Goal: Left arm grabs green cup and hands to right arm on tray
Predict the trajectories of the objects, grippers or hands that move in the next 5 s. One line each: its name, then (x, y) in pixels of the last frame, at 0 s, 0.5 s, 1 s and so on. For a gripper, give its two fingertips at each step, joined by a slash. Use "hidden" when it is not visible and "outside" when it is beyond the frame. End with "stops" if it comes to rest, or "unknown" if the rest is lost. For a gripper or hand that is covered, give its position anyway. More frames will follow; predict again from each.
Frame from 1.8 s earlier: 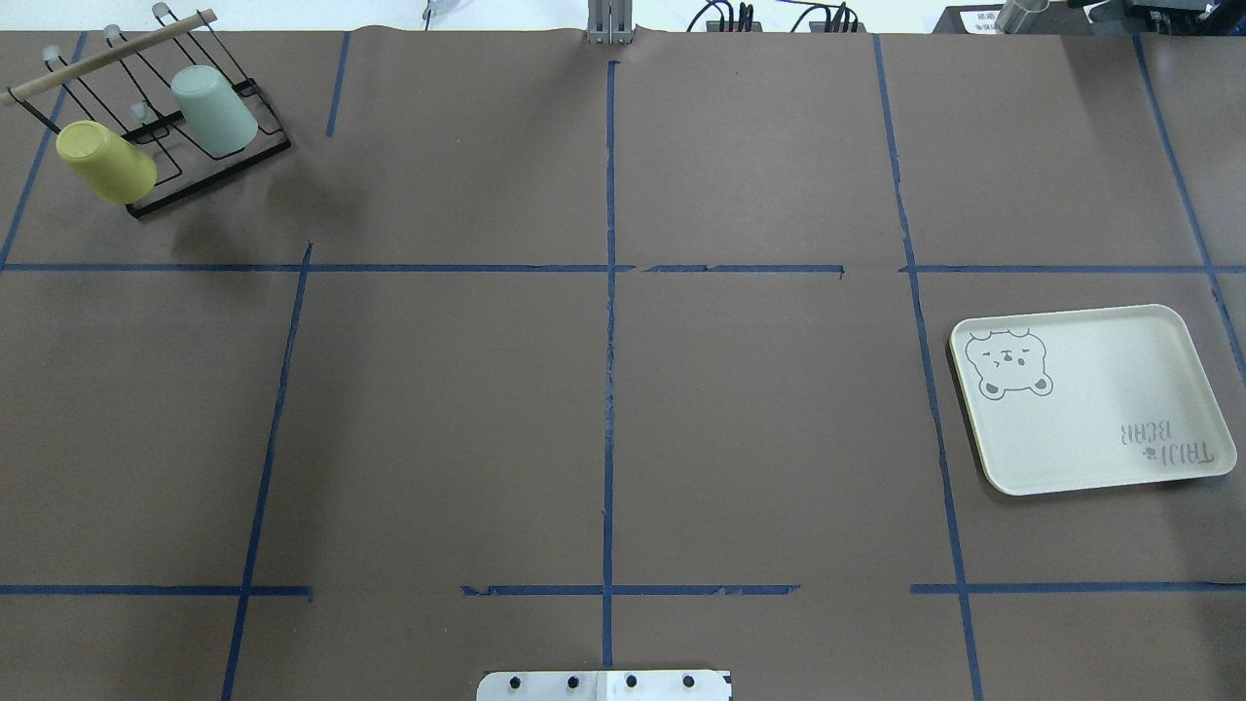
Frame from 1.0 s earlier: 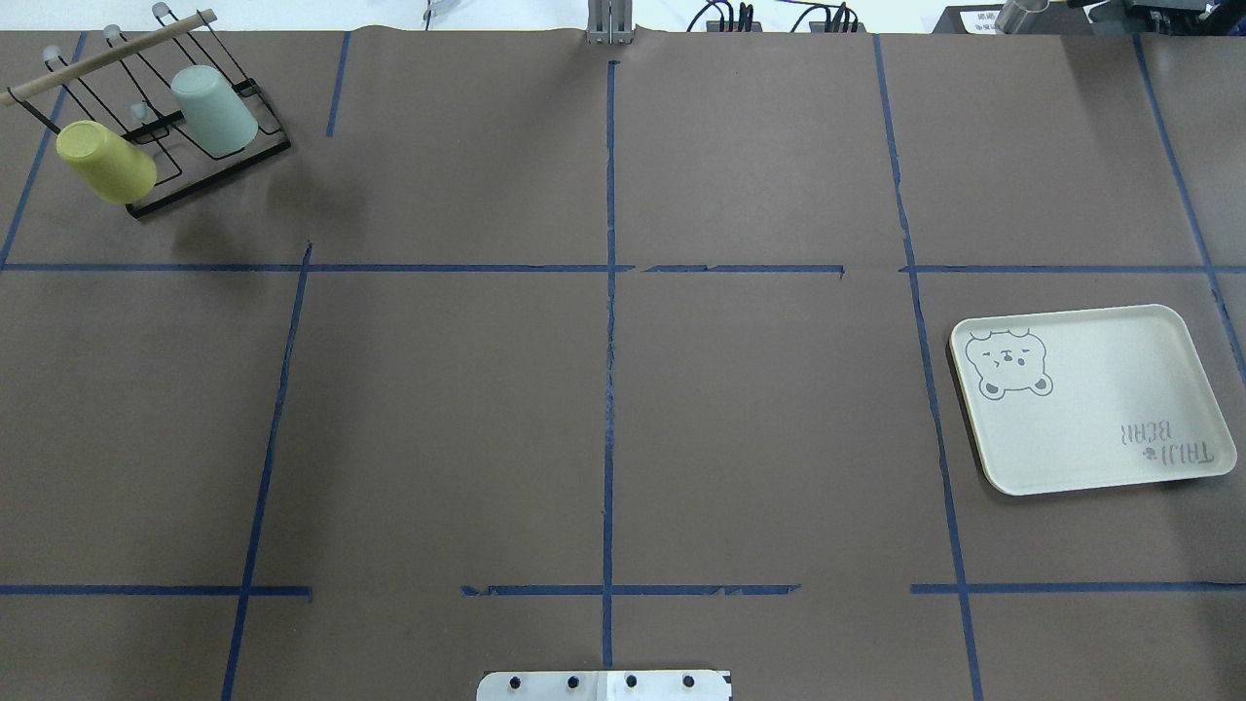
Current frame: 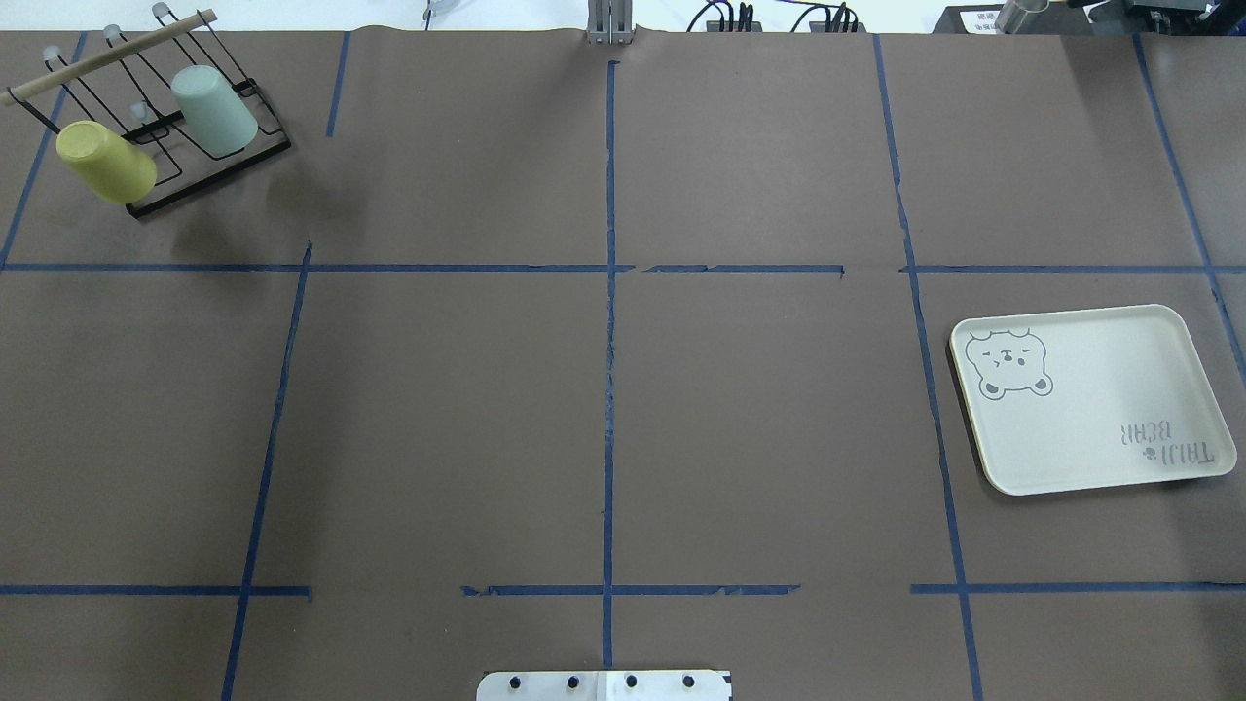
pale green cup: (214, 109) (214, 109) (214, 109) (214, 109) (214, 109) (214, 109) (214, 109) (214, 109) (214, 109) (214, 109) (193, 92)
robot's left gripper: outside outside outside outside/(48, 195) (89, 120)/(171, 117) (141, 98)/(219, 92) (154, 91)/(229, 85) (167, 98)/(240, 91) (169, 107)/(241, 100) (179, 114)/(241, 109) (165, 88)/(217, 82)

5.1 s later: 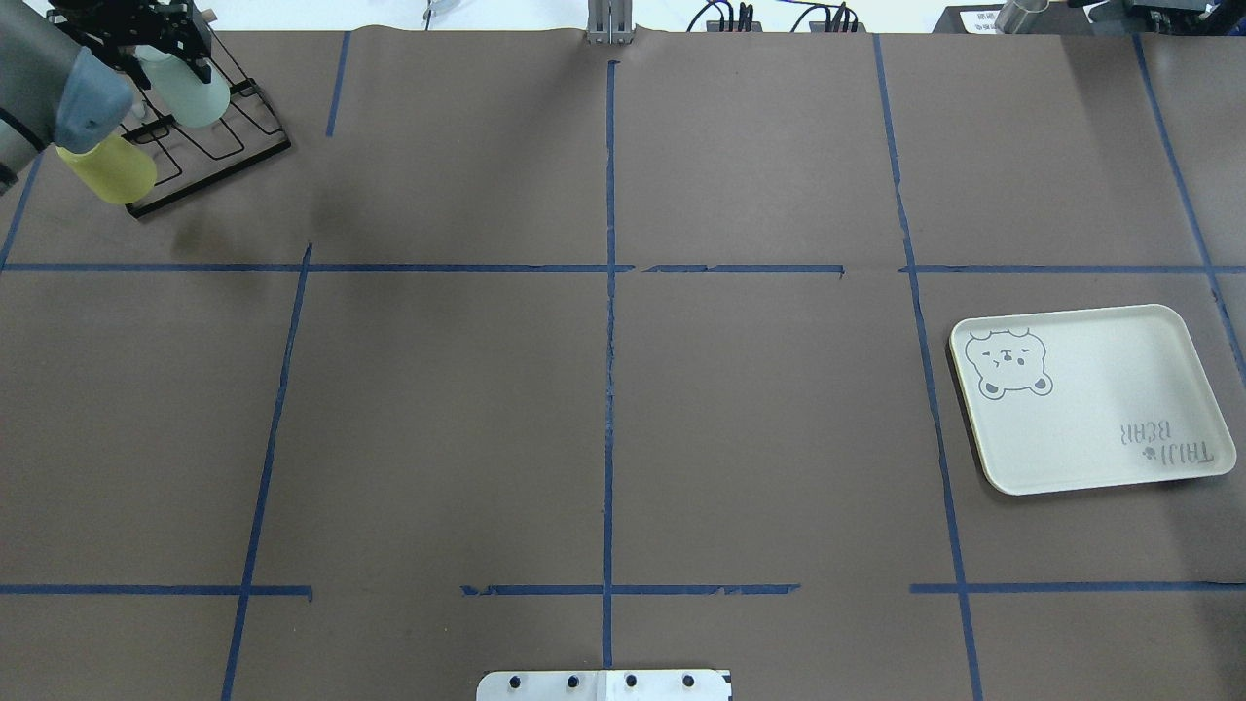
pale green cup: (185, 86) (178, 85) (211, 108) (330, 185) (408, 202) (455, 238) (502, 274) (537, 317) (547, 376) (558, 430) (572, 444)
robot's left gripper: (154, 84)/(207, 78) (125, 68)/(185, 62) (178, 109)/(237, 95) (309, 199)/(362, 178) (386, 212)/(434, 182) (455, 231)/(493, 193) (497, 286)/(527, 250) (518, 340)/(535, 301) (531, 408)/(538, 365) (549, 460)/(549, 414) (572, 489)/(569, 442)
robot's right gripper: outside outside outside (1156, 341)/(1212, 329) (975, 303)/(1034, 303) (820, 328)/(868, 345) (771, 344)/(802, 380) (723, 367)/(723, 422) (694, 368)/(691, 430) (672, 373)/(669, 436) (652, 381)/(650, 444)

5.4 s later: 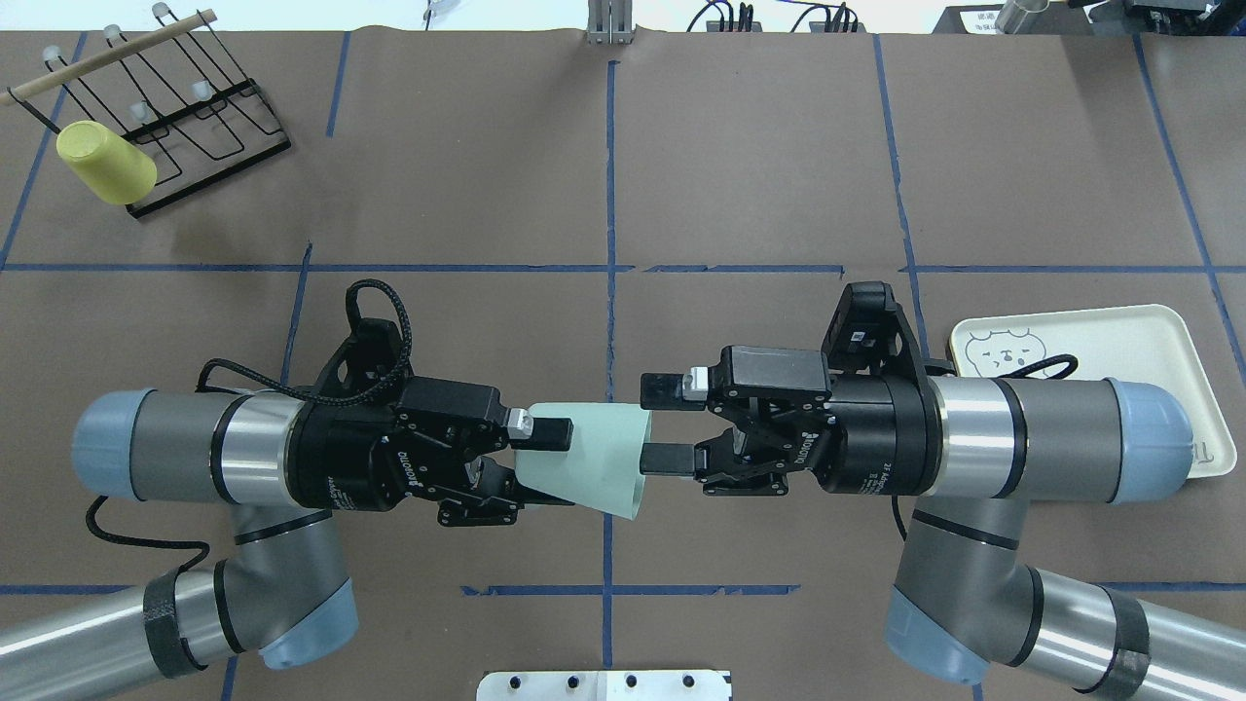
pale green cup: (584, 456) (587, 454) (590, 453) (612, 424) (652, 369) (721, 319) (865, 282) (983, 282) (1084, 307) (1173, 333) (1162, 377)
robot's left gripper: (579, 487)/(574, 438) (581, 483)/(575, 434) (577, 478)/(568, 418) (566, 469)/(551, 397) (561, 468)/(548, 396) (556, 461)/(542, 390) (563, 420)/(563, 357) (533, 347)/(560, 296) (479, 310)/(527, 272) (423, 285)/(481, 254) (318, 288)/(397, 280)
robot's right gripper: (640, 394)/(639, 455) (616, 413)/(618, 460) (604, 438)/(605, 446) (605, 436)/(606, 441) (626, 361)/(625, 365) (731, 311)/(731, 313) (882, 274)/(882, 276) (987, 229)/(989, 230) (1102, 270)/(1104, 271) (1157, 333)/(1160, 333) (1138, 376)/(1141, 376)

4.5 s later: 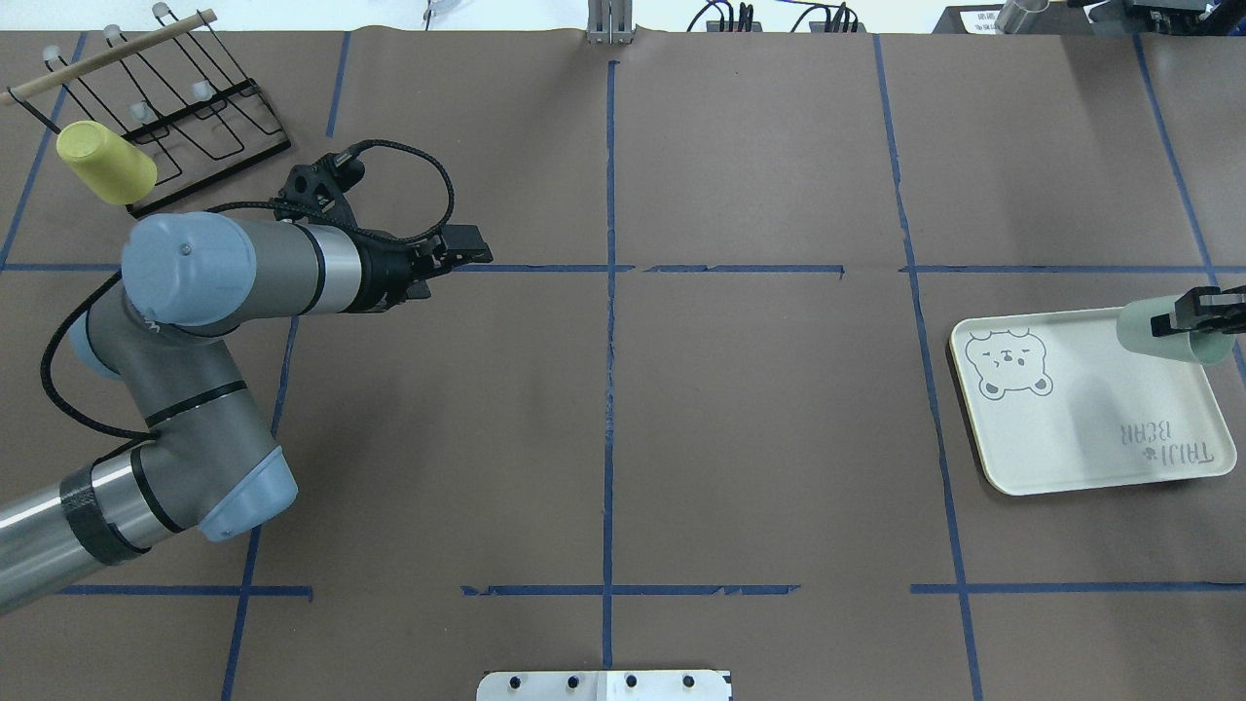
pale green cup: (1174, 329) (1163, 373) (1143, 392) (1141, 395) (1128, 374) (1125, 374) (1108, 379) stops
robot's left gripper: (430, 288)/(487, 255) (328, 287)/(406, 277) (259, 298)/(345, 300) (257, 300)/(343, 301) (260, 299)/(346, 301) (263, 299)/(349, 300) (265, 300)/(351, 299) (265, 297)/(352, 297) (237, 300)/(325, 303) (109, 281)/(196, 298) outside
robot's right gripper: (1153, 327)/(1156, 327) (1143, 373)/(1145, 373) (1114, 394)/(1117, 393) (1113, 401)/(1116, 400) (1098, 373)/(1101, 373) (1096, 376)/(1099, 375) (1086, 385)/(1108, 380) (1072, 371)/(1138, 356) (1144, 323)/(1227, 309) outside outside

